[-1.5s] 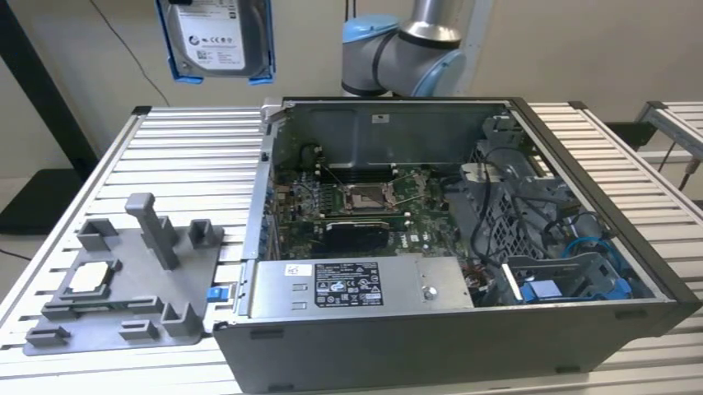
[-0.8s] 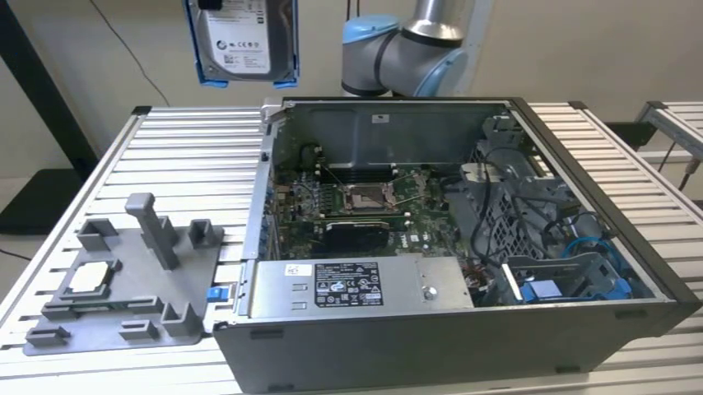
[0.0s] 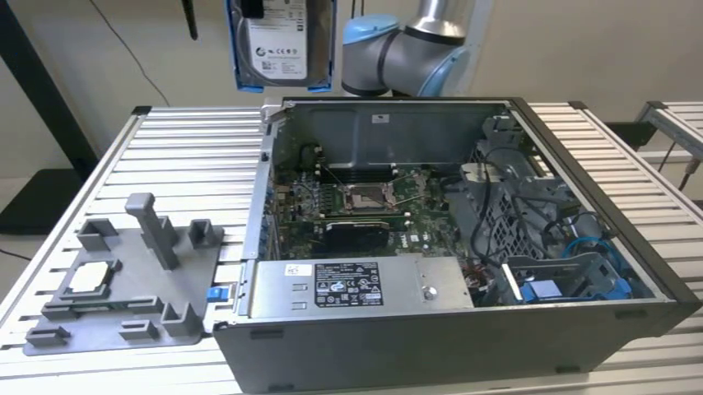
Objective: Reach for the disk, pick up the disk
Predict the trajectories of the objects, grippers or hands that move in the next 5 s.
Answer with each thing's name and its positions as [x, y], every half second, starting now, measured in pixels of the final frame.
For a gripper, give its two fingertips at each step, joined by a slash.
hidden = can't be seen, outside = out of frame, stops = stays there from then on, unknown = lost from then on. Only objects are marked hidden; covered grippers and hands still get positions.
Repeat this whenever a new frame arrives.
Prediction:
hard disk in blue caddy: [282, 31] [296, 33] [310, 35] [324, 37] [332, 38] [335, 39] [339, 40] [346, 44] [353, 50] [357, 56] [363, 61]
gripper: [255, 12]/[255, 12] [276, 16]/[276, 16] [292, 18]/[292, 18] [300, 18]/[300, 18] [301, 18]/[301, 18] [302, 20]/[302, 20] [309, 24]/[309, 24] [318, 29]/[318, 29] [324, 34]/[324, 34] [328, 41]/[328, 41] [332, 47]/[332, 47]

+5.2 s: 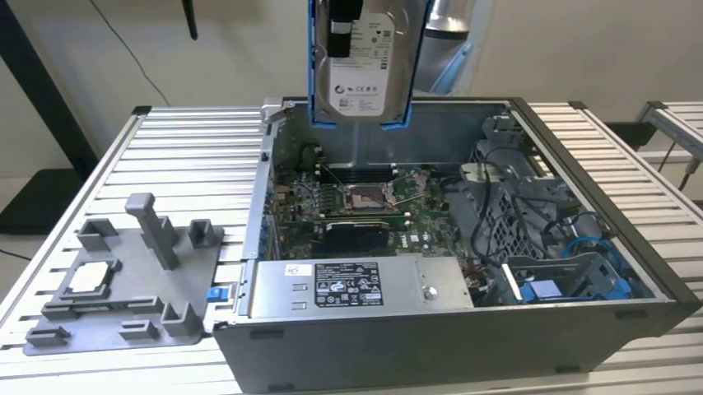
hard disk in blue caddy: [366, 63] [378, 66] [390, 70] [404, 74] [417, 77] [430, 80] [440, 84] [448, 88] [457, 92] [469, 95] [484, 98]
gripper: [334, 50]/[334, 50] [345, 55]/[345, 55] [356, 60]/[356, 60] [370, 65]/[370, 65] [383, 69]/[383, 69] [394, 74]/[394, 74] [404, 78]/[404, 78] [411, 83]/[411, 83] [417, 89]/[417, 89] [426, 93]/[426, 93] [442, 97]/[442, 97]

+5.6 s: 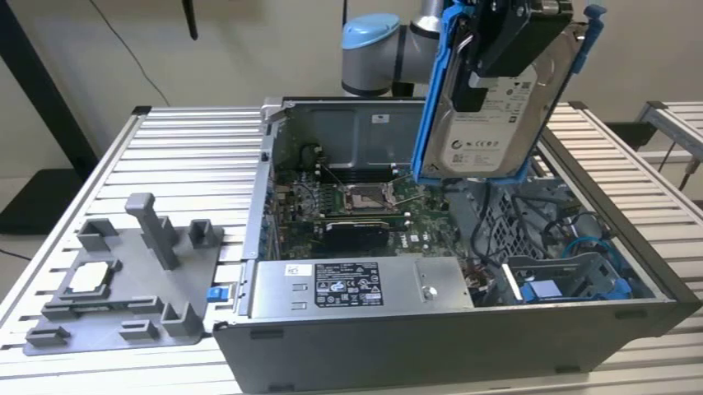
hard disk in blue caddy: [501, 102] [511, 108] [521, 115] [532, 122] [543, 129] [555, 136] [567, 144] [582, 151] [595, 160] [605, 167] [610, 173]
gripper: [458, 102]/[458, 102] [465, 108]/[465, 108] [473, 116]/[473, 116] [482, 126]/[482, 126] [491, 135]/[491, 135] [505, 141]/[505, 141] [519, 147]/[519, 147] [532, 154]/[532, 154] [546, 162]/[546, 162] [555, 169]/[555, 169] [558, 178]/[558, 178]

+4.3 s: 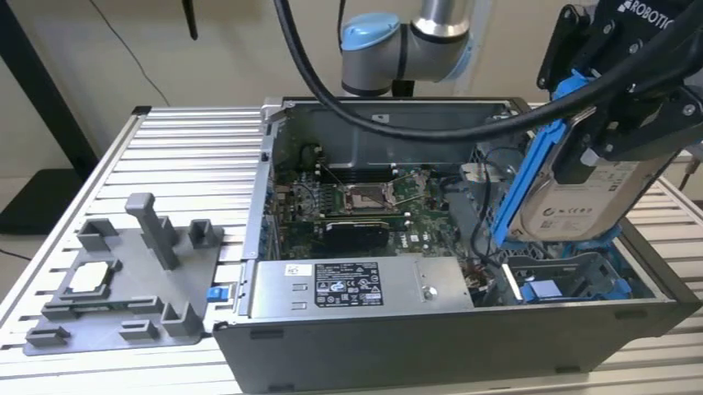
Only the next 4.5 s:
hard disk in blue caddy: [603, 165] [608, 171] [613, 177] [618, 183] [632, 186] [645, 189] [647, 190] [650, 193] [654, 199] [657, 202]
gripper: [554, 166]/[554, 166] [556, 174]/[556, 175] [562, 182]/[562, 182] [578, 185]/[578, 185] [594, 188]/[594, 188] [608, 190]/[608, 190] [609, 191]/[609, 191] [607, 190]/[607, 190] [608, 192]/[608, 192] [617, 206]/[617, 206]

